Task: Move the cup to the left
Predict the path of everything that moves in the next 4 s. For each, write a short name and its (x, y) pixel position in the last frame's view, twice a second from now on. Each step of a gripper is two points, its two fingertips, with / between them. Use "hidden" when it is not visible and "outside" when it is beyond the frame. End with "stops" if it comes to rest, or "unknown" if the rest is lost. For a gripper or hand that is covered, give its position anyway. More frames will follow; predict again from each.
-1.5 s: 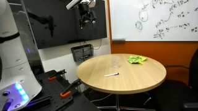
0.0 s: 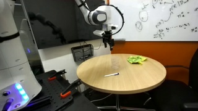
clear plastic cup: (115, 62) (115, 62) (115, 62) (115, 62) (115, 61) (109, 60) (101, 63) (96, 63) (94, 65)
gripper: (111, 50)/(106, 48) (116, 56)/(111, 53) (118, 61)/(114, 58) (118, 61)/(117, 60) (117, 60)/(117, 60) (112, 58)/(112, 58) (103, 61)/(103, 61) (99, 61)/(99, 61) (97, 63)/(97, 63)

